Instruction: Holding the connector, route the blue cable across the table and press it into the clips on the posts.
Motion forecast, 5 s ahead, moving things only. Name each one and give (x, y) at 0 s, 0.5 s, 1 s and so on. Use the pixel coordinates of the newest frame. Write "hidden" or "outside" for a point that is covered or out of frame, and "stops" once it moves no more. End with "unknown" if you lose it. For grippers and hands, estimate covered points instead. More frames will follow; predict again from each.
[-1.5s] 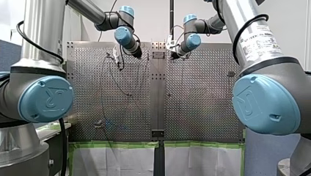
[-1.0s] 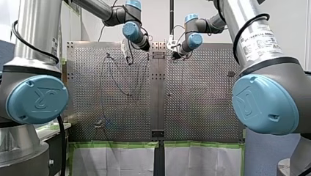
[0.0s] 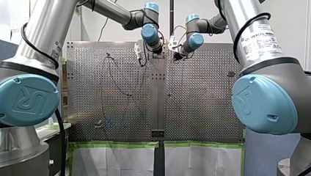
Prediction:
thin blue cable with connector: (122, 86) (122, 86) (122, 86) (122, 87) (122, 87) (122, 87) (122, 87) (123, 89) (123, 90) (124, 92) (125, 93)
robot's left gripper: (159, 49) (161, 54) (161, 54) (160, 60) (160, 59) (159, 58) (159, 62) (159, 68) (159, 75) (158, 82) (159, 93)
robot's right gripper: (175, 57) (175, 57) (175, 57) (175, 57) (175, 57) (175, 57) (175, 59) (176, 67) (177, 67) (180, 74) (181, 80)

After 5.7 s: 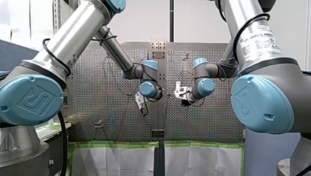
thin blue cable with connector: (127, 94) (128, 94) (128, 94) (128, 94) (129, 94) (129, 93) (130, 93) (131, 91) (132, 89) (133, 88) (133, 87)
robot's left gripper: (160, 94) (160, 100) (163, 96) (162, 95) (161, 96) (160, 93) (161, 95) (164, 92) (176, 83) (181, 85) (183, 92)
robot's right gripper: (184, 103) (185, 100) (188, 97) (189, 97) (190, 94) (193, 93) (194, 94) (199, 94) (201, 94) (203, 91) (202, 91)

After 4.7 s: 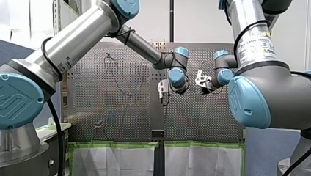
thin blue cable with connector: (133, 87) (134, 87) (134, 87) (134, 87) (134, 87) (135, 85) (136, 83) (137, 81) stops
robot's left gripper: (182, 89) (183, 95) (181, 98) (184, 93) (181, 97) (182, 84) (183, 67) (183, 58) (183, 56) (180, 57) (176, 60)
robot's right gripper: (203, 91) (202, 91) (201, 91) (200, 91) (200, 90) (201, 77) (202, 61) (201, 58) (202, 55) stops

